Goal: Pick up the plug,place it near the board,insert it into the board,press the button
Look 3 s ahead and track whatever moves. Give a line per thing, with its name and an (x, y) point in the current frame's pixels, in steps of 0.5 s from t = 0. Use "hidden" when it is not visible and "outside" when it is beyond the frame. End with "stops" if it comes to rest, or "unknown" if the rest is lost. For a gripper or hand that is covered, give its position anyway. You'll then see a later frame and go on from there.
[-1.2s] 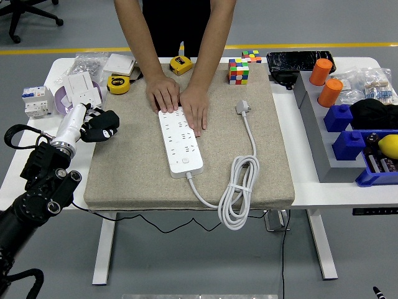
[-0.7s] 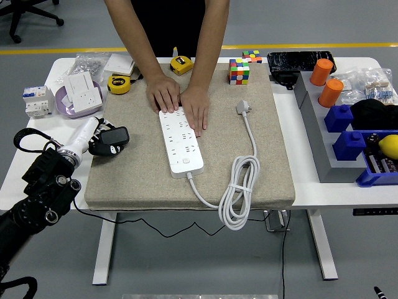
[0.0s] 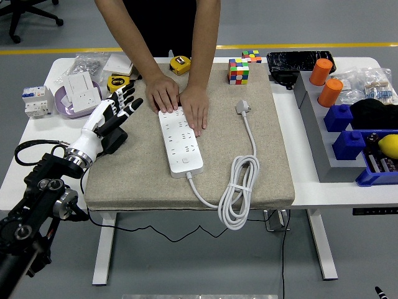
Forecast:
black power adapter plug: (113, 140) (113, 140) (115, 142) (126, 145) stops
left robot hand: (141, 100) (56, 42) (9, 51) (40, 56) (51, 61) (55, 48) (63, 34)

